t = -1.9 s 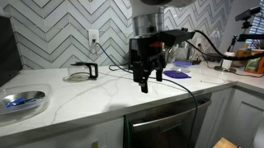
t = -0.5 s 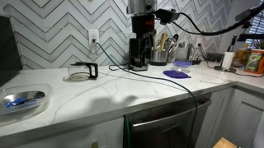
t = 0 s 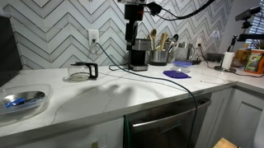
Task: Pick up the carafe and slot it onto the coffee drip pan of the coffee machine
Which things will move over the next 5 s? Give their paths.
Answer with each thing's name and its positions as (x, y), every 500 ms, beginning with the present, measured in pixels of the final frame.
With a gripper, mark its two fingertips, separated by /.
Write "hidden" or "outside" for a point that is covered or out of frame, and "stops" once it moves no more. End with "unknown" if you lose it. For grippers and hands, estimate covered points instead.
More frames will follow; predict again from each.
glass carafe with black handle: (82, 72) (82, 72) (82, 72) (82, 72) (82, 72) (82, 72) (82, 72) (82, 72) (81, 71) (79, 68) (82, 59)
gripper: (133, 46)/(130, 50) (112, 51)/(108, 55) (105, 53)/(100, 56) (104, 52)/(99, 55) (99, 53)/(95, 57) (95, 58)/(92, 61) (93, 61)/(90, 64) (92, 63)/(88, 66) (89, 66)/(88, 67) (88, 66)/(87, 67) (90, 54)/(89, 55)

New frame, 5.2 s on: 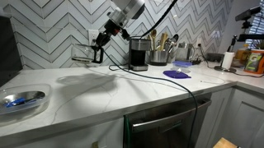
glass carafe with black handle: (86, 54) (102, 54) (120, 54) (129, 54) (137, 54) (140, 56) (142, 59) (142, 60) (142, 60) (141, 59) (139, 59)
gripper: (96, 51)/(94, 50) (112, 51)/(110, 50) (130, 50)/(127, 50) (143, 50)/(140, 51) (146, 49)/(144, 49) (147, 52)/(145, 53) (150, 57)/(147, 57) (151, 58)/(148, 58) (151, 58)/(148, 58) (148, 57)/(145, 57) (146, 56)/(143, 56)

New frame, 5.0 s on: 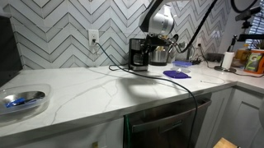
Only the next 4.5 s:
gripper: (146, 56)/(143, 56) (145, 56)/(142, 56) (146, 57)/(140, 58) (148, 57)/(138, 57) (148, 58)/(138, 58) (146, 58)/(136, 58) (148, 60)/(139, 60) (156, 59)/(146, 59) (166, 50)/(154, 50) (174, 45)/(162, 45)

